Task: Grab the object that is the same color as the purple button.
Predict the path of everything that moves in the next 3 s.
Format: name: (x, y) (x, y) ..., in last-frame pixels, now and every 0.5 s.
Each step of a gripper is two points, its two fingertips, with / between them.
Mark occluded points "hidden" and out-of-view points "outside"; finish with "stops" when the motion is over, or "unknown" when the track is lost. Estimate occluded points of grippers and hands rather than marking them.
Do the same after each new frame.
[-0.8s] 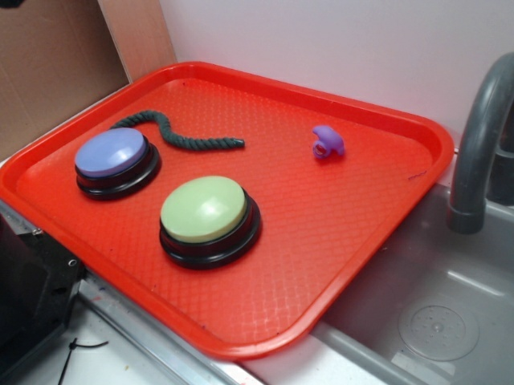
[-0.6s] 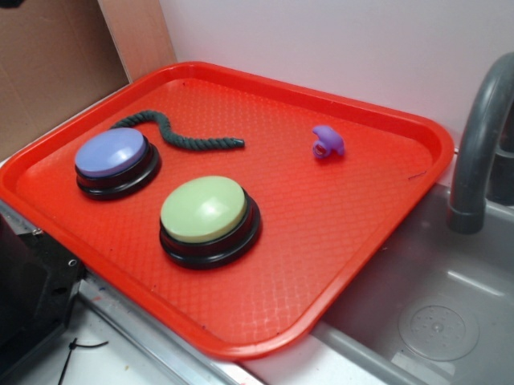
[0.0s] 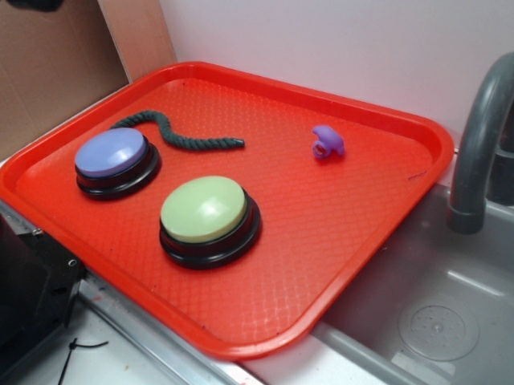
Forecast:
robot's right gripper: (6, 1)/(55, 7) (95, 28)/(162, 18) (200, 75)/(266, 52) (262, 140)/(325, 117) (295, 152)/(357, 136) (310, 149)/(357, 139) (297, 141)/(336, 137)

